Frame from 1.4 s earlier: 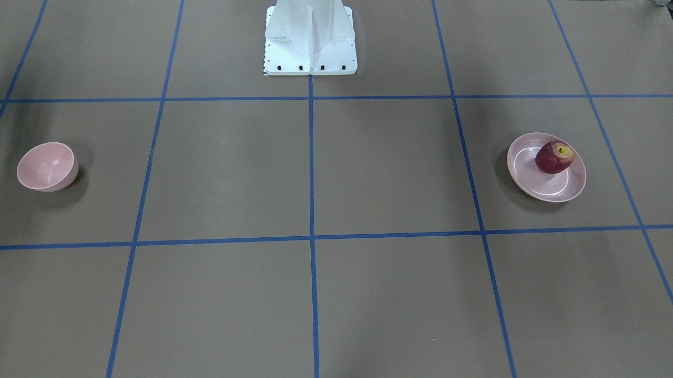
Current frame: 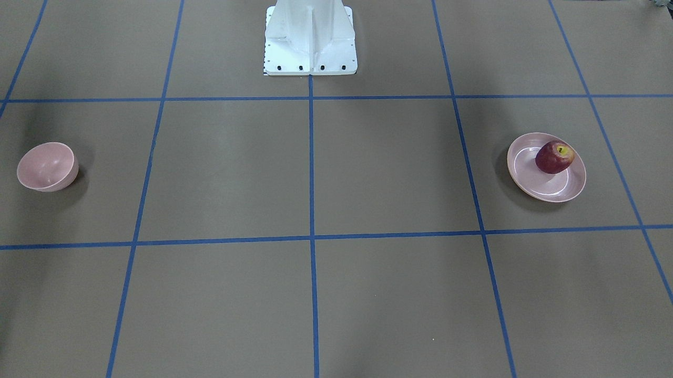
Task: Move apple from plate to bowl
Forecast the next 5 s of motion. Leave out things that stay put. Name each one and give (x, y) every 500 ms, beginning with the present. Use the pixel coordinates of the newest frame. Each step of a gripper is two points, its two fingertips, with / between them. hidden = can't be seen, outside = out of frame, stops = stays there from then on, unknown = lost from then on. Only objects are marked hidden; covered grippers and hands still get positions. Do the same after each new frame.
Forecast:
small pink bowl: (47, 167) (47, 167) (47, 167) (52, 166) (59, 164) (66, 163) (142, 174) (211, 174) (274, 170) (309, 167) (310, 167)
robot's right gripper: outside outside (7, 167)/outside (41, 175)/(7, 182) (40, 168)/(36, 169) (51, 170)/(49, 171) (120, 186)/(118, 186) (234, 180)/(233, 180) (284, 172)/(282, 173) (292, 168)/(287, 169) (305, 167)/(277, 169)

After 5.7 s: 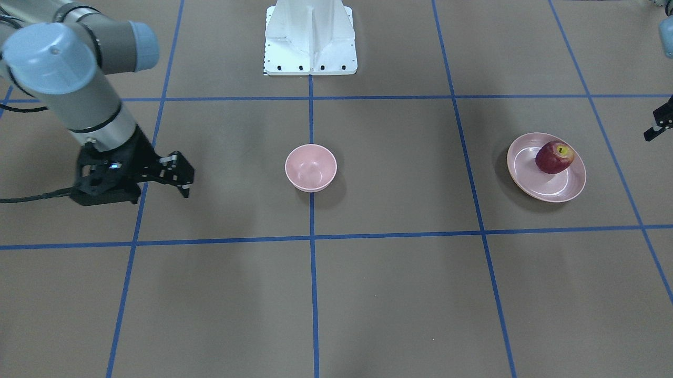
red apple: (554, 158) (554, 158) (554, 158) (554, 158) (554, 158) (552, 158) (548, 159) (543, 159) (478, 159) (402, 158) (326, 156)
robot's left gripper: outside/(646, 139) (625, 164)/(587, 153) (596, 164)/(559, 153) (584, 161)/(548, 151) (576, 158)/(542, 148) (573, 160)/(539, 150) (568, 163)/(536, 153) (558, 163)/(529, 155) (522, 161)/(489, 154) (412, 147)/(380, 144) (345, 151)/(312, 152)
robot's right gripper: (184, 194)/(138, 200) (15, 187)/outside outside stops

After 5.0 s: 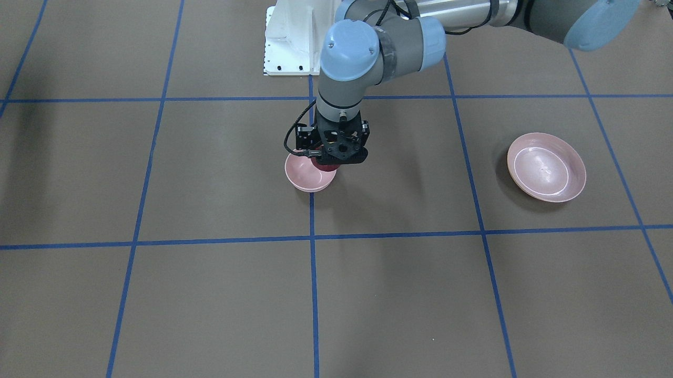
red apple: (326, 156) (308, 163) (305, 166) stops
robot's left gripper: (345, 151)/(312, 152) (322, 157)/(291, 158) (322, 163)/(292, 164) (325, 162)/(290, 163) (338, 150)/(300, 150) (434, 141)/(395, 137) (581, 155)/(538, 147) outside/(658, 142) outside outside outside

